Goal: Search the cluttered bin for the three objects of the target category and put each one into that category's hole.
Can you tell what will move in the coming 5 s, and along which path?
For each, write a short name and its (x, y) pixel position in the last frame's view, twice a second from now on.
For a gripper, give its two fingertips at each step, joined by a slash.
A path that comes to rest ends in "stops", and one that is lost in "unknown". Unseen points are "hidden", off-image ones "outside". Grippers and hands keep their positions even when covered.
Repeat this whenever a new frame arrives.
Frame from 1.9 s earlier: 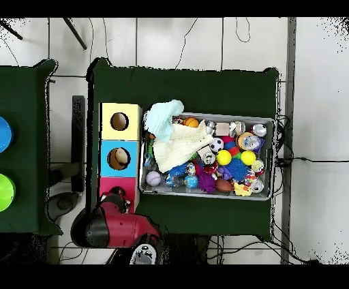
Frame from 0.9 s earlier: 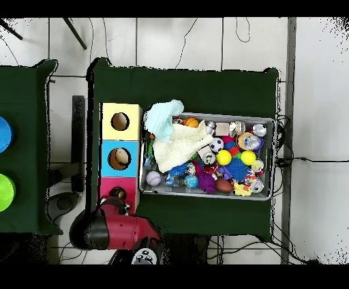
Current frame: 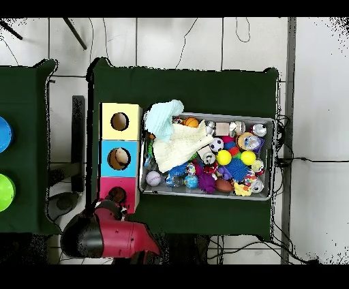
gripper: (115, 196)/(126, 199) (114, 199)/(125, 201) (116, 200)/(128, 203) (129, 195)/(140, 199) (154, 192)/(165, 196) (176, 195)/(187, 200) (188, 198)/(199, 202) (193, 199)/(204, 203) (193, 199)/(203, 202) (187, 199)/(198, 201) (181, 198)/(193, 200)

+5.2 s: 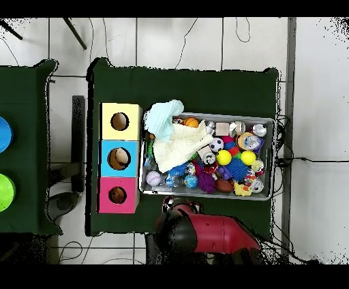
gripper: (178, 197)/(190, 199) (174, 196)/(185, 197) (168, 196)/(179, 197) (165, 191)/(176, 192) (164, 189)/(176, 190) (165, 186)/(176, 188) (165, 182)/(176, 183) stops

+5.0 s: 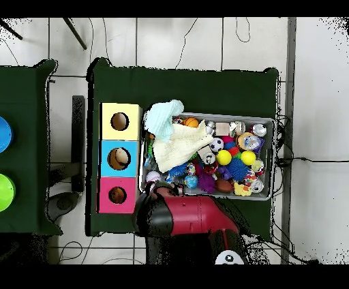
gripper: (164, 181)/(176, 183) (164, 181)/(176, 183) (163, 182)/(175, 183) (162, 182)/(173, 182) (165, 180)/(177, 181) (183, 173)/(194, 176) (200, 171)/(211, 174) (212, 169)/(223, 172) (222, 171)/(232, 174) (225, 175)/(236, 178) (229, 177)/(239, 179)

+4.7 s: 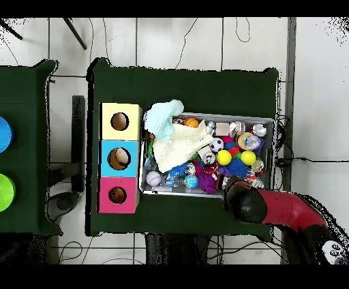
gripper: (226, 176)/(236, 179) (231, 177)/(241, 179) (237, 180)/(247, 183) (240, 186)/(250, 188) (236, 190)/(246, 191) (237, 190)/(247, 191) (240, 192)/(250, 193) (238, 192)/(248, 191) (240, 190)/(243, 190) stops

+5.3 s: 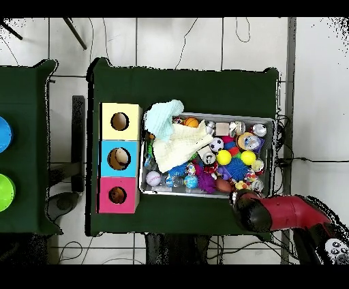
yellow plush duck keychain: (242, 186) (237, 183) (230, 180) (210, 177) (191, 179) (176, 181) (159, 186) (140, 193) (126, 200) (125, 200) (122, 200)
gripper: (242, 190)/(243, 190) (237, 187)/(238, 188) (230, 184)/(231, 185) (208, 181)/(208, 181) (191, 184)/(191, 184) (175, 187)/(176, 187) (157, 191)/(158, 191) (140, 198)/(141, 198) (126, 204)/(127, 204) (125, 203)/(126, 203) (121, 202)/(122, 202)

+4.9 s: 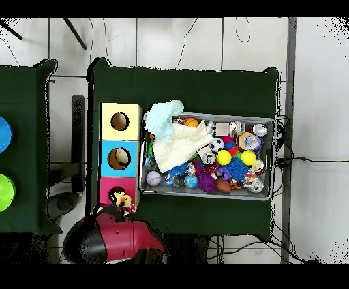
yellow plush duck keychain: (123, 200) (120, 200) (113, 200) (111, 199) (111, 199) (112, 196) (112, 195) (112, 196) (113, 195) (113, 195) hidden
gripper: (122, 202)/(122, 202) (120, 202)/(120, 202) (113, 202)/(114, 202) (111, 201)/(111, 201) (111, 201)/(112, 201) (113, 199)/(113, 199) (114, 198)/(114, 198) (109, 196)/(120, 199) (109, 196)/(120, 199) (109, 195)/(120, 199) (112, 191)/(123, 194)

